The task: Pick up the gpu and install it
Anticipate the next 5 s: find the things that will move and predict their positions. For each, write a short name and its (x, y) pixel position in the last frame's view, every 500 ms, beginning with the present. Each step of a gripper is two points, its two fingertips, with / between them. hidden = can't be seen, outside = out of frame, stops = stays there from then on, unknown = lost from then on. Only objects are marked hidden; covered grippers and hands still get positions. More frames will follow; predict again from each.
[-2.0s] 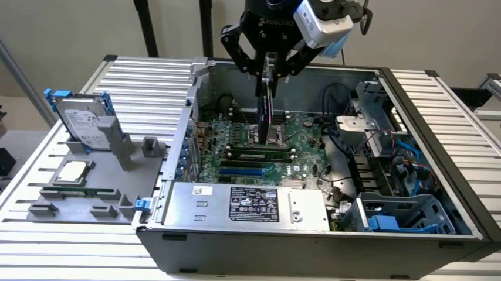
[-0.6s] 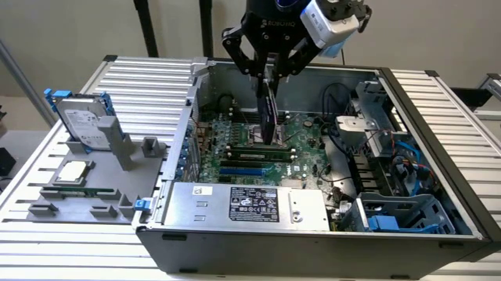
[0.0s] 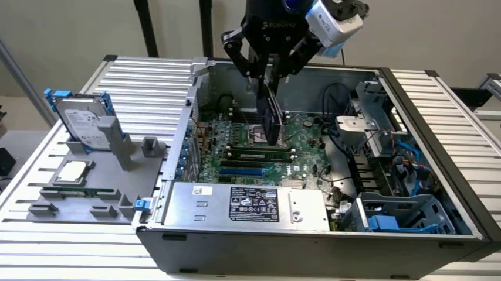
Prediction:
gripper: (265, 95)/(265, 95) (265, 96)/(265, 96) (265, 97)/(265, 97) (264, 98)/(264, 98) (265, 99)/(265, 99) (265, 101)/(265, 101) (265, 102)/(265, 102) (265, 103)/(265, 103) (265, 105)/(265, 105) (265, 107)/(265, 107) (265, 110)/(265, 110)

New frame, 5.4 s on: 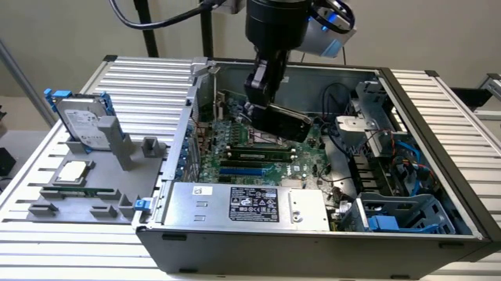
graphics card with black cooler: (261, 116) (261, 118) (260, 120) (259, 122) (258, 125) (256, 129) (255, 133) (253, 137) (249, 140) (246, 144) (244, 148)
gripper: (265, 113)/(265, 113) (264, 116)/(264, 116) (264, 119)/(264, 119) (263, 120)/(263, 120) (262, 122)/(262, 122) (262, 127)/(262, 127) (261, 132)/(261, 132) (256, 136)/(256, 136) (250, 140)/(250, 140) (249, 143)/(249, 143) (248, 147)/(248, 147)

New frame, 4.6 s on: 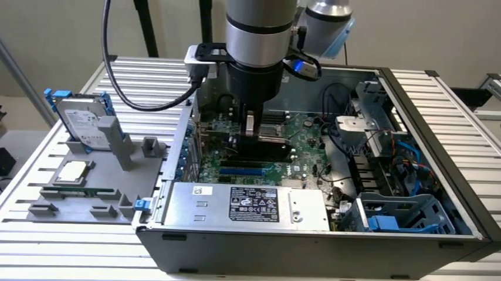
graphics card with black cooler: (245, 145) (243, 149) (241, 153) (241, 155) (240, 157) stops
gripper: (249, 144)/(249, 144) (248, 148)/(248, 148) (246, 152)/(246, 152) (244, 155)/(244, 155) stops

